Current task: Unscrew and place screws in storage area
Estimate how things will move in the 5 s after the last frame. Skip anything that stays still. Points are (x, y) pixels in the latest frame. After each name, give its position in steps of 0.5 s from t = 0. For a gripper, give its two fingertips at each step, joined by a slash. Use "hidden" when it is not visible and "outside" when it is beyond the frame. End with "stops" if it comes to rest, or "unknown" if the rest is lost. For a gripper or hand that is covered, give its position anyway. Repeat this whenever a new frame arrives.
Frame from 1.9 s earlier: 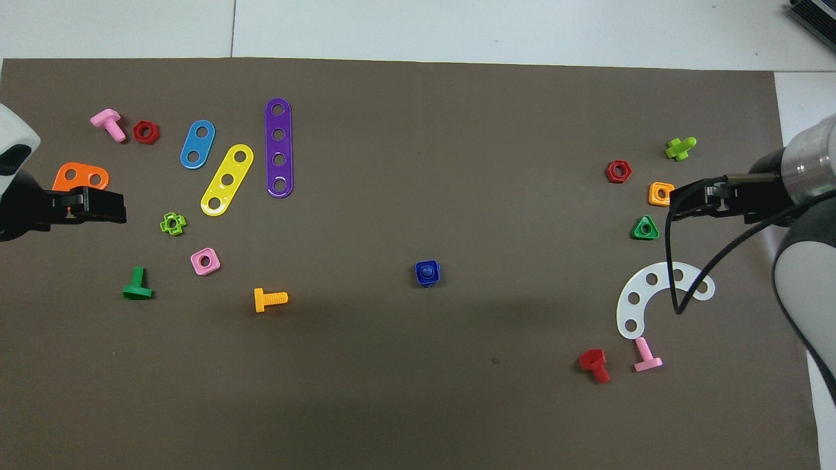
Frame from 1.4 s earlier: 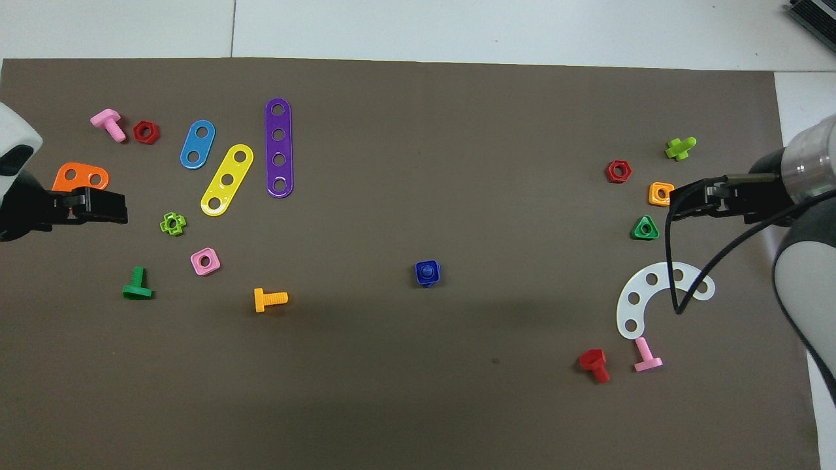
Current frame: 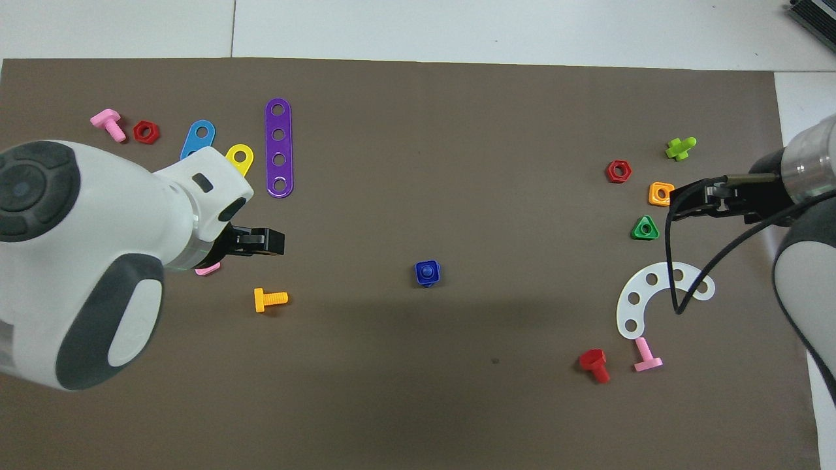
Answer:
blue square nut: (427, 272) (427, 272) (427, 272) (427, 272) hidden hidden hidden hidden hidden hidden (395, 228)
robot's left gripper: (273, 245)/(216, 244) (360, 239)/(309, 242) (405, 247)/(360, 248) (437, 256)/(395, 257) (444, 263)/(407, 263) (443, 271)/(409, 270) (443, 275)/(414, 274) (440, 274)/(417, 273) (442, 272)/(418, 271) (446, 268)/(421, 267) (413, 232)/(388, 236)
robot's right gripper: (746, 214)/(675, 212) (746, 214)/(675, 212) (746, 214)/(675, 212) (746, 214)/(675, 212) (746, 214)/(675, 212) (746, 214)/(675, 212) (746, 214)/(675, 212) (746, 214)/(676, 212) (746, 214)/(676, 212) (742, 214)/(672, 213) (698, 211)/(631, 215)

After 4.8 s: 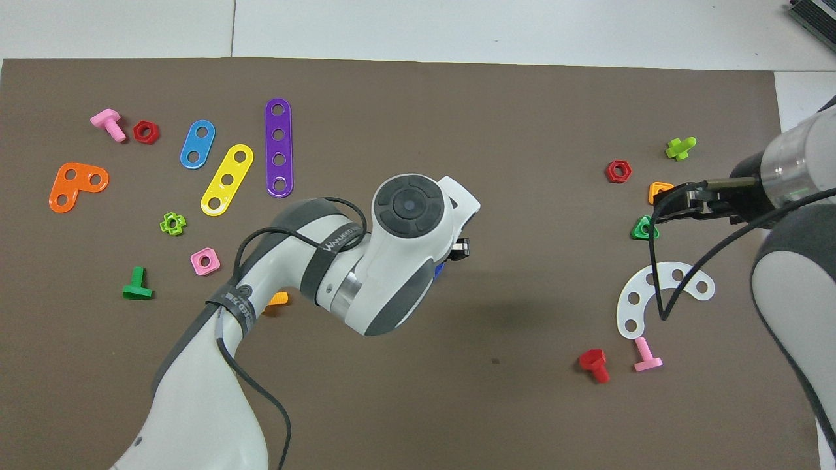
blue square nut: hidden (372, 224) (315, 218) (266, 224) (257, 232) stops
blue triangle-head screw: (430, 269) (430, 269) (430, 269) (430, 269) hidden hidden hidden hidden (564, 228) (586, 229) (596, 230)
robot's left gripper: (439, 254)/(414, 256) (390, 221)/(365, 226) (330, 209)/(305, 213) (273, 223)/(249, 225) (268, 231)/(245, 232) (272, 229)/(232, 232) (262, 234)/(216, 238) (223, 242)/(173, 247) (157, 235)/(97, 244) (95, 224)/(23, 235) (103, 224)/(30, 234)
robot's right gripper: (730, 214)/(660, 215) (645, 232)/(583, 237) (559, 256)/(503, 260) (482, 258)/(433, 262) (449, 267)/(404, 272) (448, 264)/(411, 268) (441, 260)/(424, 262) (454, 247)/(445, 248) (552, 217)/(543, 217) (601, 216)/(591, 216) (609, 219)/(599, 218)

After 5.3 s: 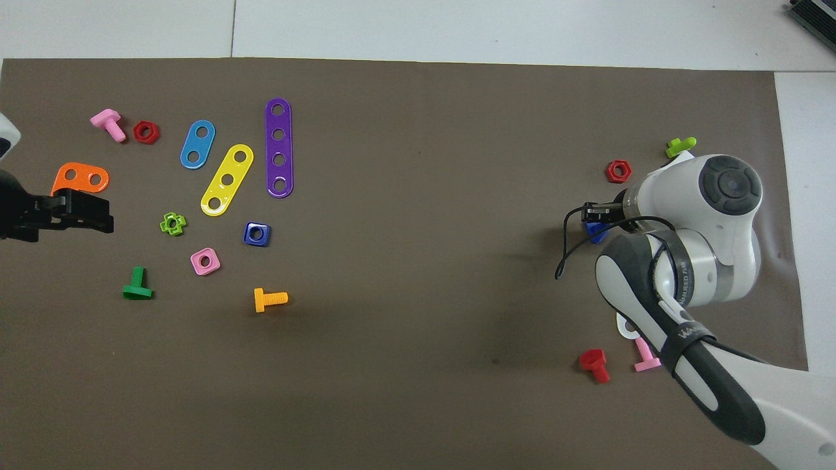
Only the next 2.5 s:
robot's right gripper: (618, 216)/(591, 215) (655, 198)/(605, 196) (730, 206)/(666, 200) (803, 206)/(729, 196) (789, 225)/(714, 215) (784, 225)/(709, 216)

